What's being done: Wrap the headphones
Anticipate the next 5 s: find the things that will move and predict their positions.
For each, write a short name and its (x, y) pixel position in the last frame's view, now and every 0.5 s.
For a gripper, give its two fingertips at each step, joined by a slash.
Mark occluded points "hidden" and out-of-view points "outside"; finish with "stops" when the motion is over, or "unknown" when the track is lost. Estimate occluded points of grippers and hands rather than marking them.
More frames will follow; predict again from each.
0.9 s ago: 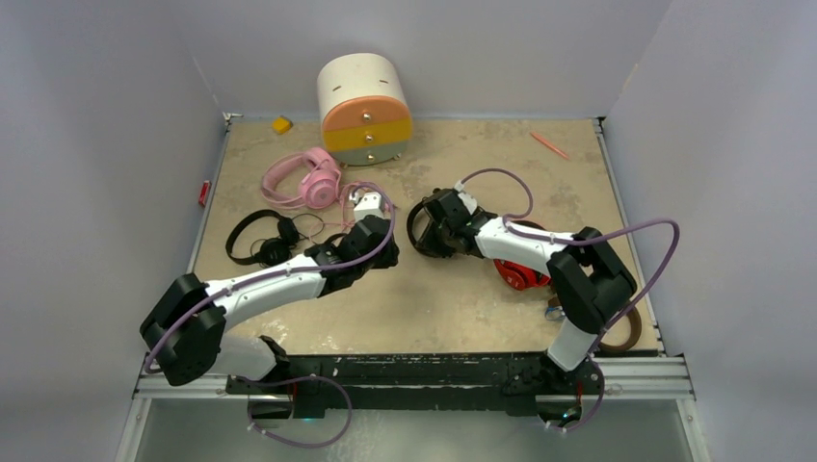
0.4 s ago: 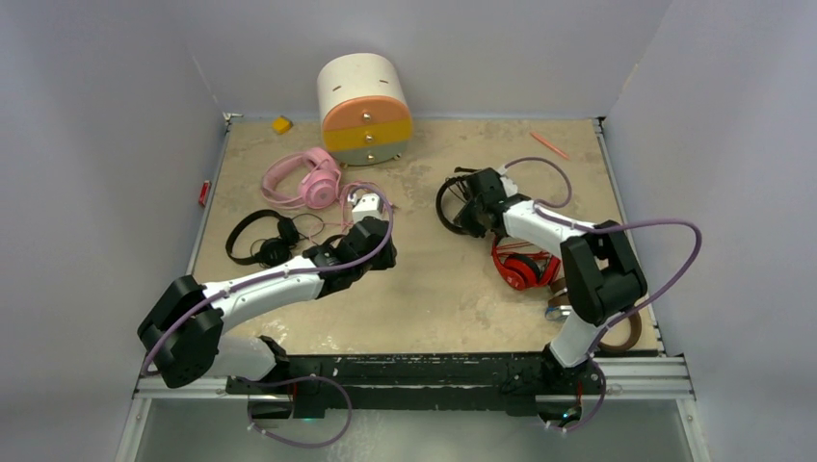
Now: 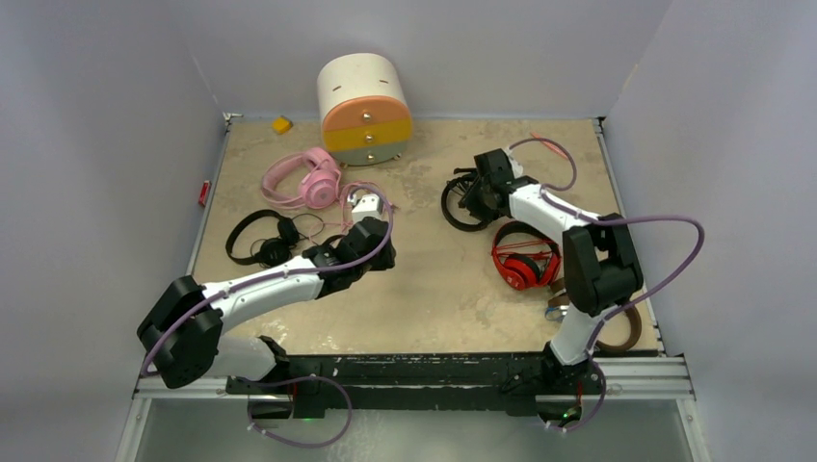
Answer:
black headphones with wrapped cable: (471, 199) (479, 196) (499, 202) (511, 207) stops
red headphones: (525, 255) (525, 255) (534, 264) (541, 271) stops
robot's left gripper: (385, 252)/(394, 251) (384, 252)/(392, 252) (384, 252)/(392, 252) (378, 249)/(386, 249) (355, 241)/(365, 240) (344, 250)/(372, 254) (327, 247)/(366, 253) (283, 227)/(323, 223) (264, 217)/(301, 210) (272, 214)/(307, 211) (272, 215)/(307, 214)
robot's right gripper: (463, 206)/(471, 212) (462, 206)/(473, 212) (502, 216)/(510, 223) (513, 197)/(532, 208) (473, 191)/(507, 194) (485, 219)/(519, 216) (497, 236)/(532, 239) (510, 225)/(545, 226) (519, 217)/(554, 218) stops

